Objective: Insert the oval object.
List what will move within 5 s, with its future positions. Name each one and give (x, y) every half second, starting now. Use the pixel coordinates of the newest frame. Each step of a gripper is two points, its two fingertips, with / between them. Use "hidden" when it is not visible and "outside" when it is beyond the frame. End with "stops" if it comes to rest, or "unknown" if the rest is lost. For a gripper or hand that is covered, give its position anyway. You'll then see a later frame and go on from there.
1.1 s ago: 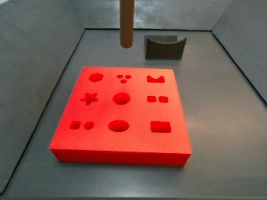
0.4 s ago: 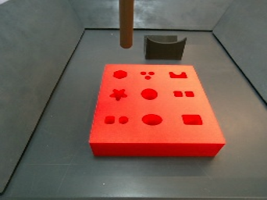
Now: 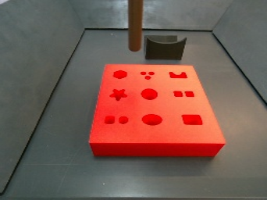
brown oval peg: (135, 12) (141, 11) (148, 19) (146, 29) (145, 38) (147, 47) (155, 55) (163, 63) (165, 68) (166, 72) (166, 76)
gripper: outside outside outside (155, 9)/(138, 3) (146, 26)/(139, 18) (143, 28)/(141, 18) (160, 39)/(157, 27) (165, 48)/(162, 35) (163, 62)/(164, 46) (171, 70)/(171, 56) (166, 67)/(166, 52)

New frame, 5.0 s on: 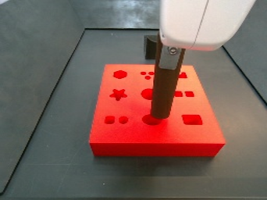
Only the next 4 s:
brown oval peg: (166, 76) (163, 78) (164, 77) (162, 81) (161, 82) (156, 83) (154, 88) (155, 98) (155, 105)
gripper: (166, 67)/(166, 52) (163, 67)/(164, 53) (164, 67)/(163, 53) (164, 71)/(161, 57) (163, 74)/(159, 60) (161, 74)/(159, 59) (151, 74)/(150, 59) (155, 89)/(154, 74) (154, 101)/(153, 86)

